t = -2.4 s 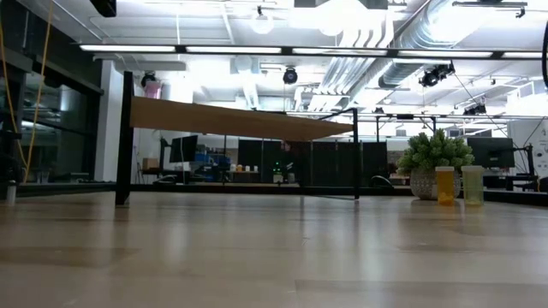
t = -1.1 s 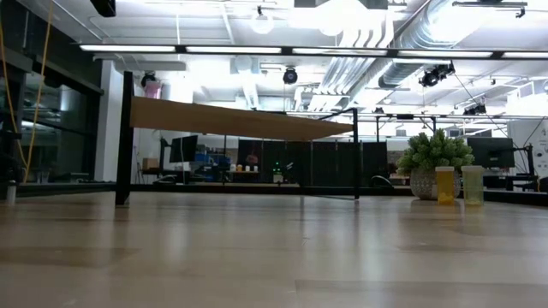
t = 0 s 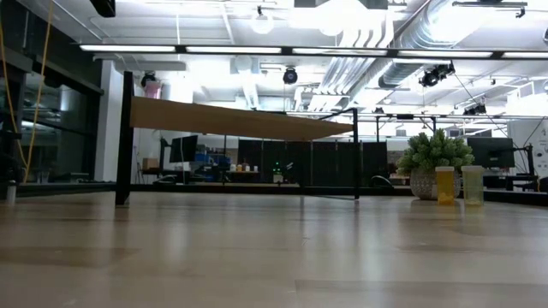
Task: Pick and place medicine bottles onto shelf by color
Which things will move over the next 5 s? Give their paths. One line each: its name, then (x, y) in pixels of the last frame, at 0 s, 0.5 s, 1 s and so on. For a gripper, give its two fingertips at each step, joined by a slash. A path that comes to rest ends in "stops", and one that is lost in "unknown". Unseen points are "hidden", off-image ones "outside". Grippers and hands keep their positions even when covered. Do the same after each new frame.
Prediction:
pink medicine bottle: hidden hidden hidden hidden hidden (261, 44) (260, 59) (264, 74) (285, 93) (304, 98) (315, 101)
robot's left gripper: outside outside outside outside outside outside (199, 5)/(199, 5) (227, 47)/(227, 47) (230, 57)/(230, 57) stops
robot's right gripper: outside outside outside outside outside/(324, 5) (266, 51)/(272, 59) (259, 61)/(266, 68) (261, 65)/(267, 72) (291, 91)/(299, 94) (315, 97)/(322, 99) (314, 97)/(322, 99)

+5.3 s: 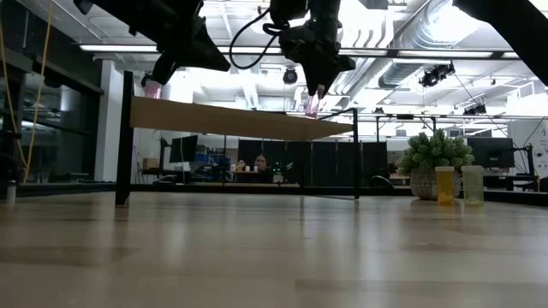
pink medicine bottle: (315, 101) (318, 103) (316, 103) (316, 103) (316, 103) (316, 103) (316, 103) (316, 103) (316, 103) (309, 94) (289, 49)
robot's left gripper: (229, 57)/(230, 57) (231, 55)/(231, 55) (231, 55)/(231, 55) (229, 58)/(229, 58) (230, 57)/(230, 57) (242, 14)/(242, 14) outside outside outside outside outside
robot's right gripper: (314, 96)/(321, 99) (314, 97)/(322, 100) (301, 96)/(313, 100) (292, 67)/(301, 71) (342, 35)/(348, 48) (326, 86)/(336, 90) (314, 105)/(325, 108) (308, 107)/(318, 112) (309, 106)/(315, 109) (303, 96)/(307, 99) (276, 23)/(279, 29)

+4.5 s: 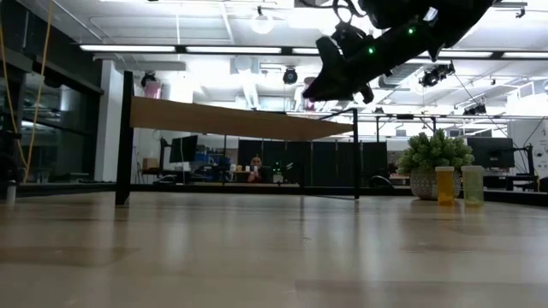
pink medicine bottle: (309, 94) (289, 49) (269, 5) (246, 1) (242, 2) (238, 1) (237, 1) (237, 1) (238, 1) (238, 2) (225, 12)
robot's right gripper: (303, 96)/(307, 99) (276, 23)/(279, 29) outside outside outside outside outside outside outside outside (247, 4)/(253, 16)

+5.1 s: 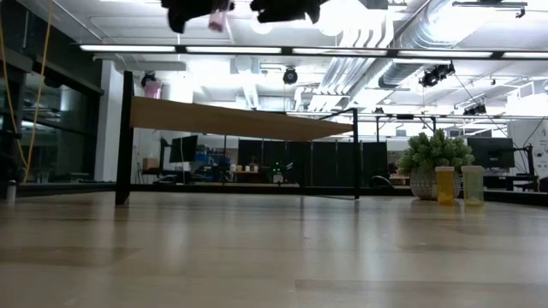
pink medicine bottle: (218, 17) (191, 40) (168, 62) (161, 81) (159, 88) (159, 88) (159, 88) (159, 88) (159, 88) (165, 89) (167, 89)
robot's left gripper: outside (199, 19)/(203, 12) (178, 42)/(182, 36) (172, 62)/(176, 57) (171, 70)/(175, 67) (171, 71)/(175, 67) (171, 71)/(175, 67) (171, 71)/(175, 67) (171, 71)/(175, 67) (170, 71)/(177, 66) (171, 62)/(179, 57)
robot's right gripper: (252, 10)/(259, 21) (260, 19)/(268, 28) (261, 20)/(268, 29) (262, 21)/(269, 30) (261, 19)/(268, 29) outside/(230, 16) (163, 43)/(164, 43) (159, 63)/(159, 63) (161, 68)/(161, 68) stops

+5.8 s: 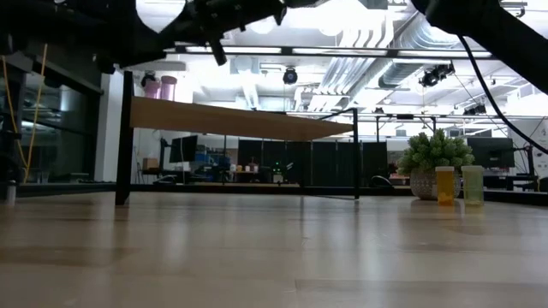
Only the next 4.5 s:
robot's left gripper: (164, 41)/(172, 32) (168, 5)/outside outside outside outside outside outside outside stops
robot's right gripper: (160, 36)/(160, 36) (193, 2)/(193, 2) (256, 39)/(256, 39) (192, 54)/(192, 54) (186, 84)/(186, 84) (183, 97)/(183, 97) (176, 99)/(176, 99) (171, 96)/(171, 96) (169, 94)/(169, 94) (166, 88)/(166, 88)

